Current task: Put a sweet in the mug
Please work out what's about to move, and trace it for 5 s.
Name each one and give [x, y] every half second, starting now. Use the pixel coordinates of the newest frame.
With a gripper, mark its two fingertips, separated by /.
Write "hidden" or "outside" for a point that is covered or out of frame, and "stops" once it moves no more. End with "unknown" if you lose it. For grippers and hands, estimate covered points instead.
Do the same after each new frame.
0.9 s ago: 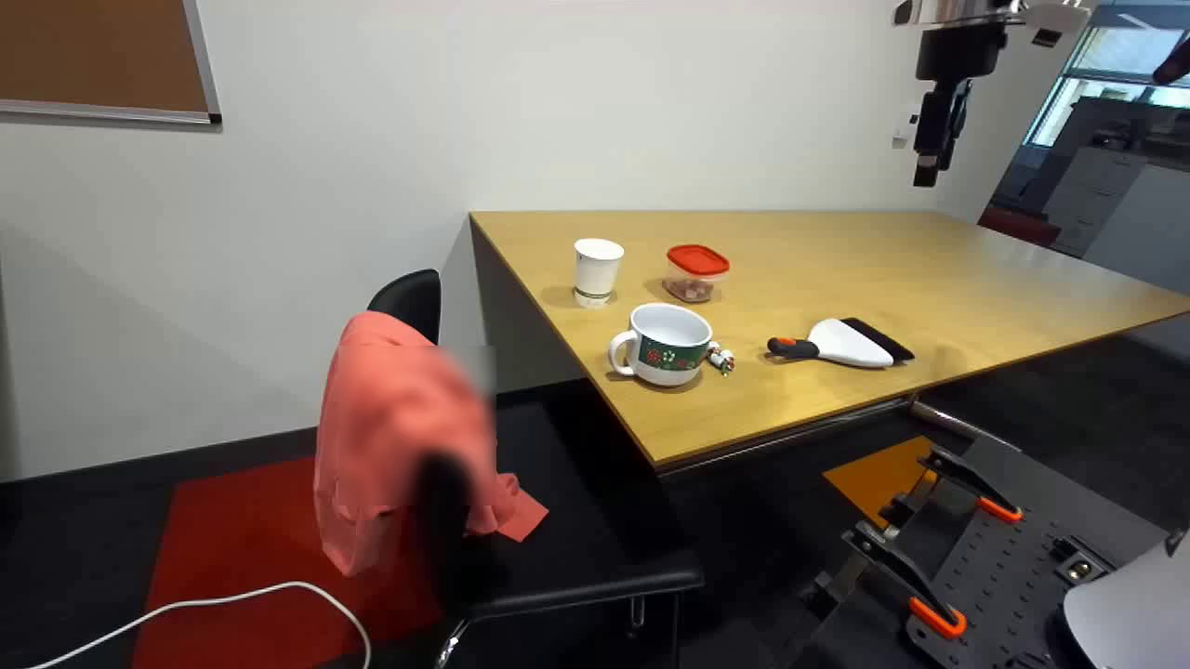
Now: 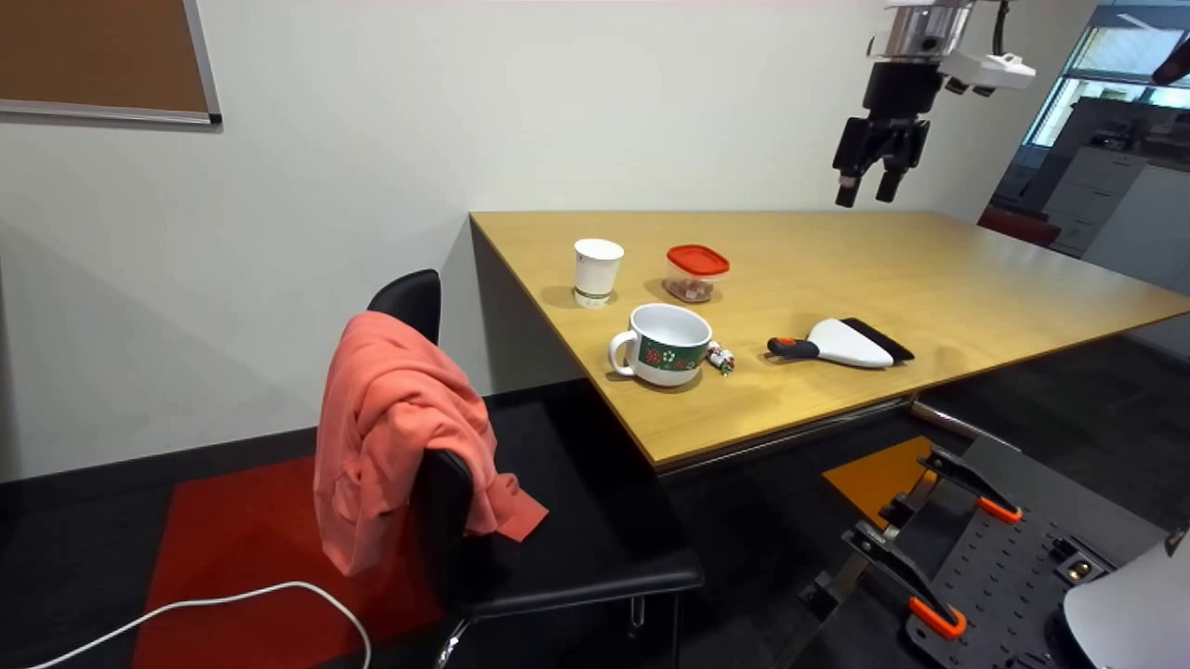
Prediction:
gripper: [878, 201]/[842, 206] [818, 235]/[769, 232] [783, 256]/[732, 250] [781, 258]/[730, 253] [750, 285]/[700, 277] [726, 306]/[678, 296] [711, 315]/[665, 306] [690, 329]/[656, 323] [672, 332]/[664, 331] [665, 302]/[664, 301] [675, 262]/[674, 262]

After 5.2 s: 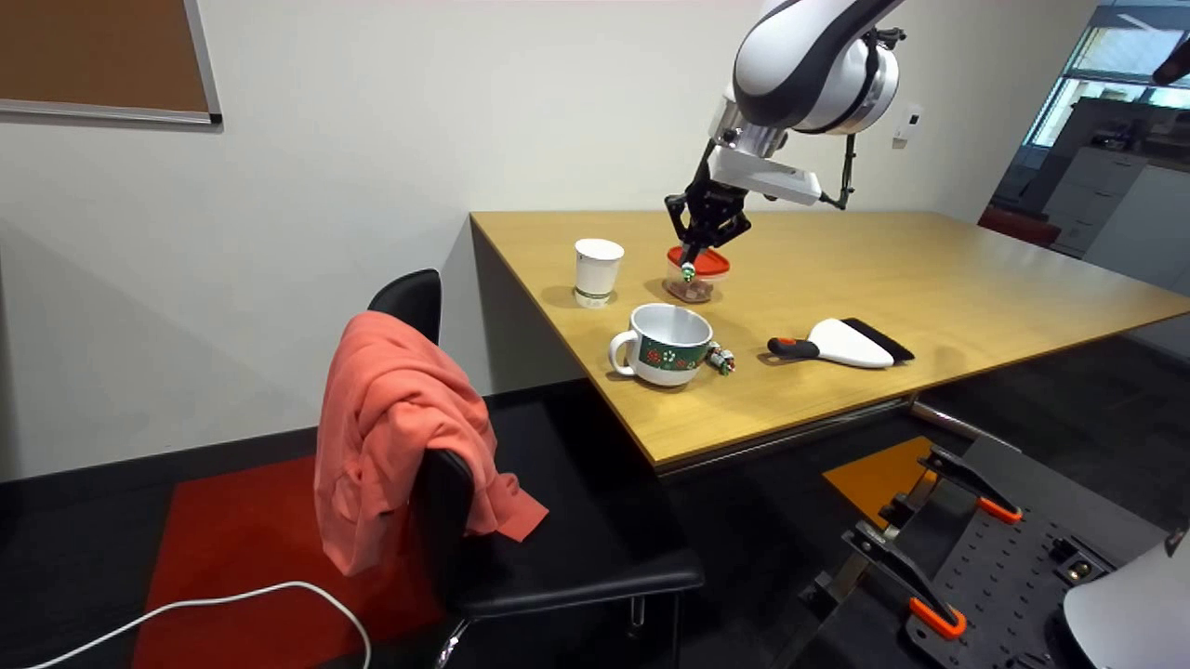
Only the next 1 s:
green and white wrapped sweet: [688, 271] [697, 294] hidden
gripper: [685, 265]/[684, 265] [696, 290]/[685, 288] [716, 293]/[673, 288]

